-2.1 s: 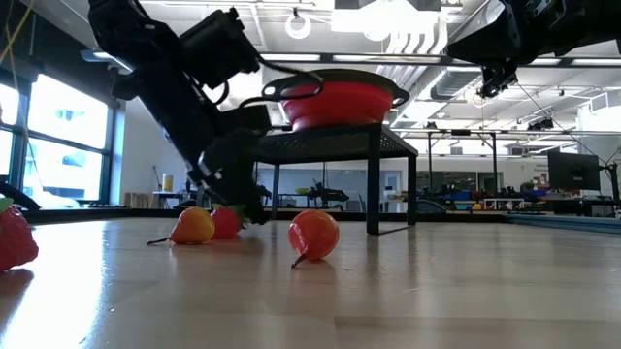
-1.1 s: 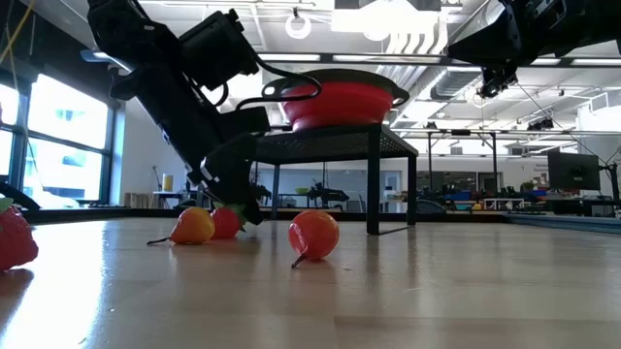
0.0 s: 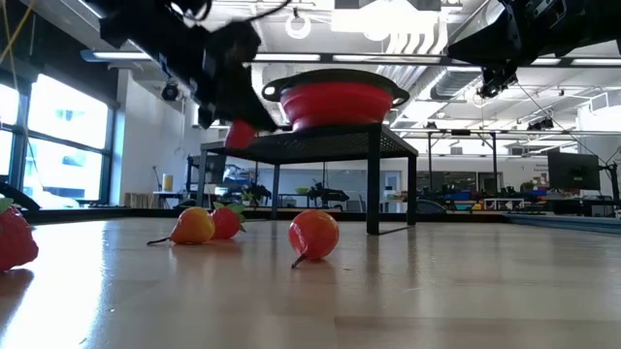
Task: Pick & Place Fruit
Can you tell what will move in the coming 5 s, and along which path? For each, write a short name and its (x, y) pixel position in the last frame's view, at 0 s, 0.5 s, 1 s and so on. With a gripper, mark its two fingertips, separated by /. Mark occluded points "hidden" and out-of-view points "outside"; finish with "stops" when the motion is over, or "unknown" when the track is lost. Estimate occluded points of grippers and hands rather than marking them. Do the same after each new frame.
red toy strawberry: (240, 134) (249, 92) (276, 44) (289, 20) (291, 43) hidden hidden hidden hidden hidden hidden
robot's left gripper: (275, 132)/(275, 132) (285, 86)/(285, 86) (310, 28)/(310, 28) (318, 7)/(318, 7) (311, 34)/(311, 34) (338, 70)/(338, 70) (328, 101)/(328, 101) (327, 100)/(330, 99) (321, 77)/(328, 74) (331, 45)/(331, 45) (283, 34)/(283, 34)
robot's right gripper: (447, 50)/(447, 50) (447, 51)/(447, 51) (448, 51)/(447, 51) (447, 51)/(447, 51) (447, 51)/(447, 51) (447, 53)/(447, 53) (444, 65)/(444, 65) (443, 67)/(443, 67) (443, 66)/(443, 66) (444, 70)/(444, 70) (445, 73)/(445, 73)

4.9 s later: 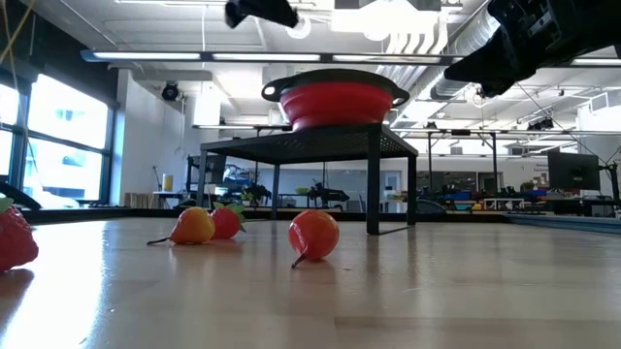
robot's left gripper: (295, 27)/(295, 27) (233, 80)/(233, 80) (198, 149)/(198, 149) (192, 155)/(207, 148) (218, 155)/(240, 140) (220, 197)/(240, 191) (233, 202)/(253, 194) (237, 221)/(256, 217) (240, 219)/(257, 216) (245, 218)/(251, 217) (248, 217)/(249, 217)

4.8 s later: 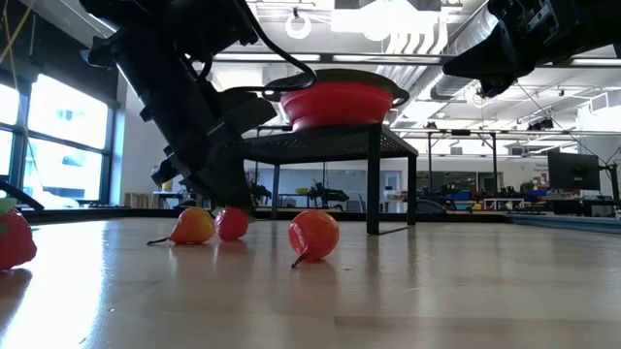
red toy strawberry: (232, 223) (249, 190) (289, 109) (312, 44) (323, 33) hidden hidden hidden hidden hidden hidden
robot's left gripper: (248, 217)/(249, 217) (266, 194)/(267, 194) (303, 98)/(303, 98) (327, 31)/(328, 30) (330, 31)/(331, 31) (340, 71)/(340, 71) (341, 97)/(341, 97) (339, 98)/(342, 97) (335, 82)/(342, 80) (340, 34)/(340, 33) (290, 34)/(290, 33)

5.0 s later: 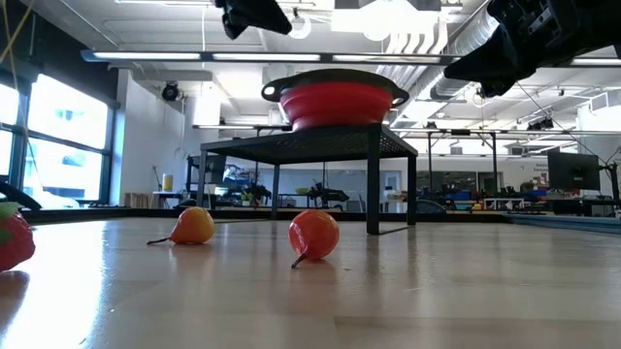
robot's left gripper: (290, 34)/(290, 33) (218, 49)/(218, 48) (197, 42)/(197, 41) (187, 82)/(187, 70) (184, 113)/(184, 100) (176, 163)/(174, 165) (185, 186)/(184, 190) (206, 186)/(200, 190) (185, 211)/(173, 221) (201, 225)/(190, 229) (211, 224)/(201, 225)

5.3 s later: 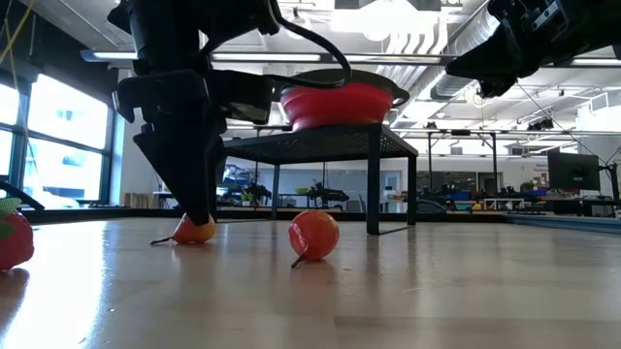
yellow-orange toy pear: (194, 227) (194, 227) (194, 227) (194, 227) (194, 227) (194, 227) (194, 227) (233, 176) (272, 125) (299, 89) (307, 76)
robot's left gripper: (211, 224)/(201, 225) (209, 225)/(198, 226) (212, 224)/(202, 226) (203, 237)/(194, 239) (203, 237)/(193, 240) (201, 238)/(193, 240) (200, 238)/(194, 239) (208, 231)/(202, 231) (257, 170)/(253, 165) (321, 68)/(322, 58) (328, 54)/(332, 48)

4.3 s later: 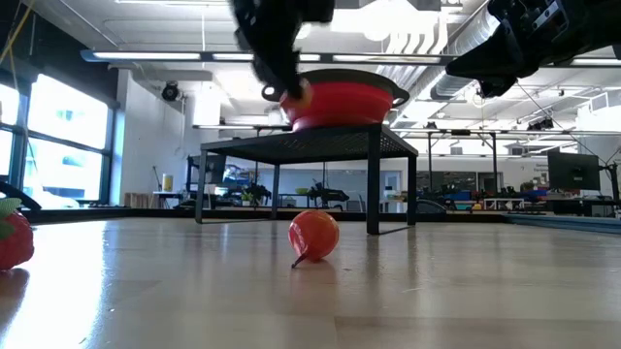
yellow-orange toy pear: (296, 94) (304, 81) (312, 68) hidden hidden hidden hidden hidden hidden hidden hidden
robot's left gripper: (297, 111)/(295, 103) (337, 39)/(340, 31) (315, 70)/(322, 65) (306, 95)/(314, 91) (307, 95)/(315, 91) (307, 95)/(314, 91) (312, 92)/(324, 85) (309, 76)/(319, 69) (292, 37)/(299, 27) (302, 11)/outside (280, 68)/(292, 49)

